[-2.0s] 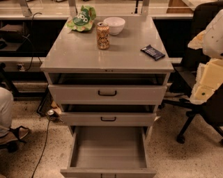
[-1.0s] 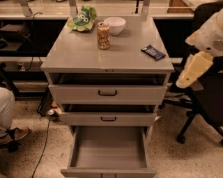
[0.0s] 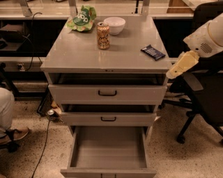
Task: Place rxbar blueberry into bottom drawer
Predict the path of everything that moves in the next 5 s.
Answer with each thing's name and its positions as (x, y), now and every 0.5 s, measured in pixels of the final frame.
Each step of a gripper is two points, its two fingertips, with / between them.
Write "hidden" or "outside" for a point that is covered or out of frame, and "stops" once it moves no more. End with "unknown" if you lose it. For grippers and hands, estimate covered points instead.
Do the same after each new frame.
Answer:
robot gripper with yellow fingers: (169, 76)/(184, 40) (162, 67)/(178, 36) (151, 55)/(167, 30) (148, 53)/(166, 32) (146, 52)/(165, 33) (145, 55)/(162, 36) (143, 58)/(160, 38) (142, 59)/(159, 39) (142, 58)/(153, 44) (142, 57)/(148, 50) (142, 57)/(147, 50)

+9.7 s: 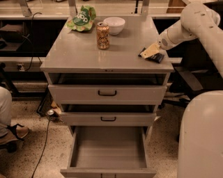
dark blue RXBAR snack bar: (151, 56) (151, 56) (151, 56) (151, 56) (151, 56) (151, 56) (153, 53) (155, 48) (155, 45) (157, 44) (167, 53)
robot gripper with yellow fingers: (142, 57)/(147, 50) (142, 57)/(147, 50) (142, 57)/(147, 50) (142, 57)/(148, 49) (141, 58)/(153, 45) (141, 59)/(153, 43) (144, 52)/(149, 44) (146, 43)/(146, 41) (148, 40)/(146, 37) (150, 39)/(149, 36) (160, 47)/(158, 44)

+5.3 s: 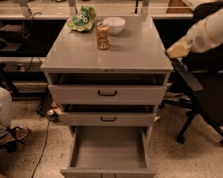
dark blue RXBAR snack bar: (177, 62) (172, 81) (171, 87) (159, 112) (145, 133) (141, 136) (132, 143) (124, 147) (115, 151) (109, 153) (109, 153)
robot gripper with yellow fingers: (169, 56)/(167, 52) (164, 74)/(163, 71) (163, 81)/(161, 78) (151, 106)/(150, 103) (139, 128)/(138, 125) (136, 131)/(135, 128) (129, 138)/(127, 135) (121, 142)/(120, 139) (113, 147)/(112, 144) (108, 148)/(107, 145) (107, 149)/(106, 146)

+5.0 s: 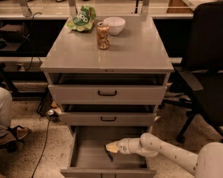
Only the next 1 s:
dark blue RXBAR snack bar: (109, 153) (107, 155) (101, 162)
robot gripper with yellow fingers: (107, 149)/(106, 146) (106, 150)/(108, 145) (102, 154)/(115, 141)

